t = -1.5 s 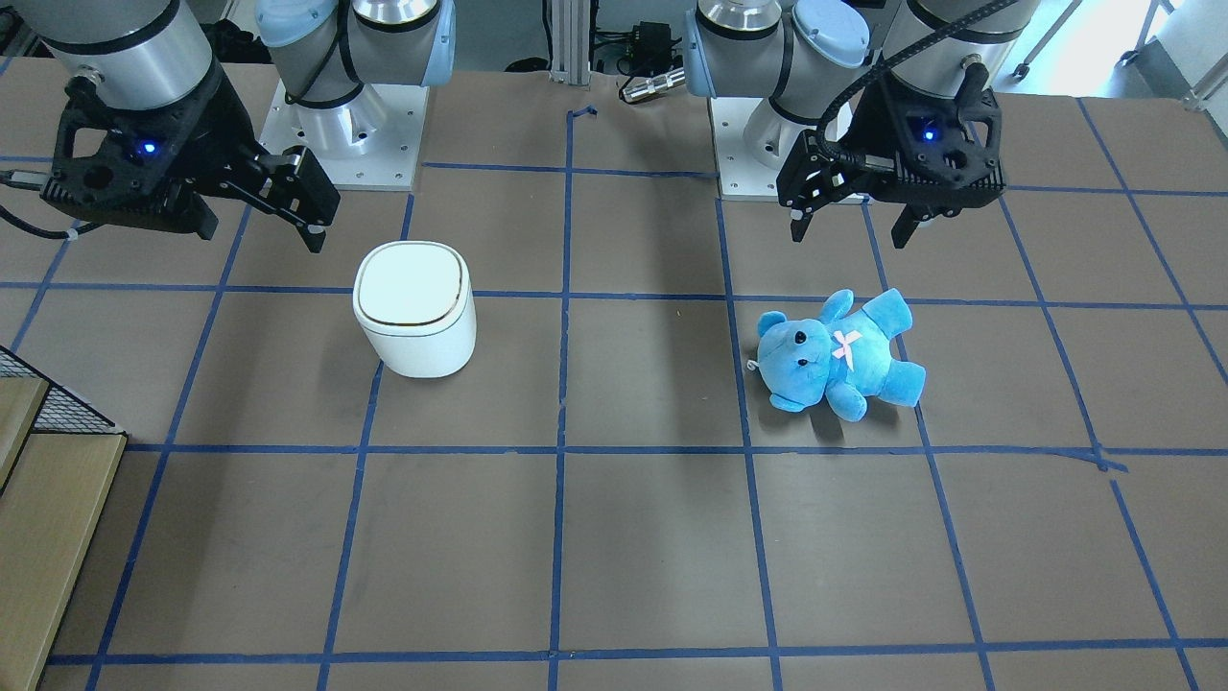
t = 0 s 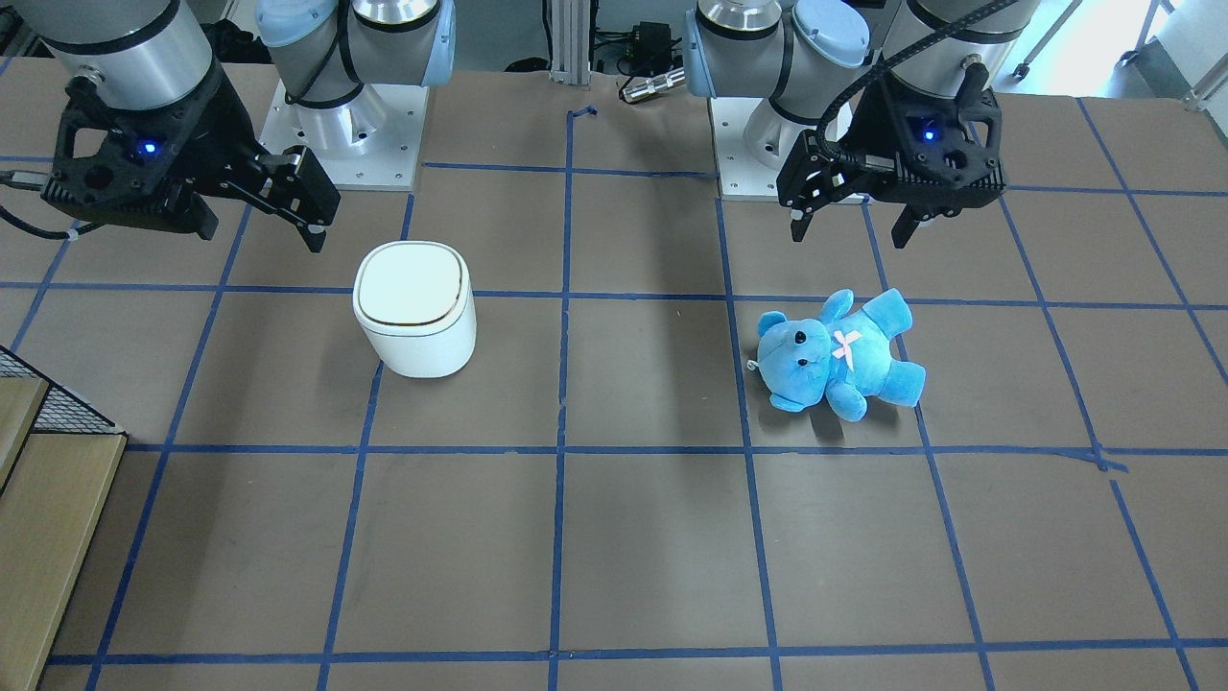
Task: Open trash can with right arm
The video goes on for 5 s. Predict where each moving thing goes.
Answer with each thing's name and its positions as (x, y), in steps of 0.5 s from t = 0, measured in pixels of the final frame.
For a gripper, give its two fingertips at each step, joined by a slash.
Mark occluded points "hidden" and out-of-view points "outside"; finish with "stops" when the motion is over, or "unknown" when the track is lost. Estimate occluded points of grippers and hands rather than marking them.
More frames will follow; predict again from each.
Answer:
robot's right gripper: (314, 243)/(215, 229) (359, 241)/(287, 230) (384, 236)/(384, 236) (394, 259)/(394, 259) (390, 277)/(390, 277) (383, 279)/(383, 279) (387, 278)/(387, 278) (379, 268)/(379, 268) (354, 223)/(354, 223) (324, 220)/(324, 220) (295, 234)/(294, 234)

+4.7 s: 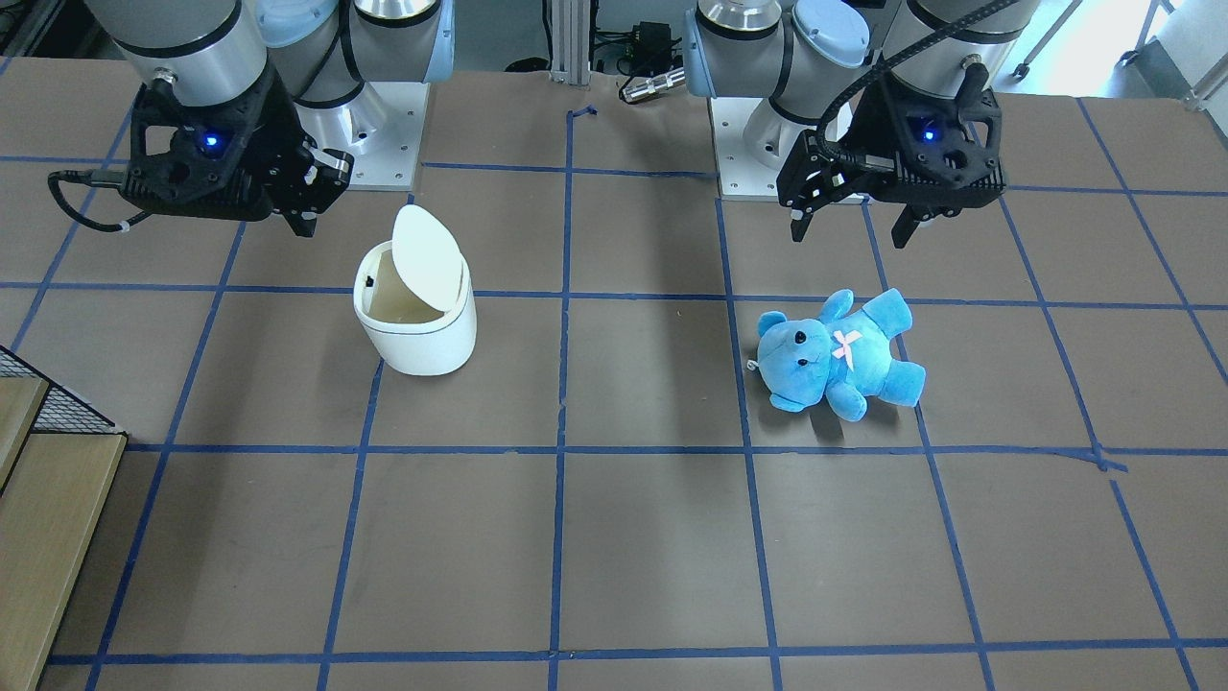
robot's right gripper: (306, 227)/(306, 227) (300, 242)/(277, 240) (321, 246)/(224, 236) (315, 249)/(213, 238) (314, 252)/(213, 241) (298, 278)/(193, 270) (303, 258)/(202, 250) stops

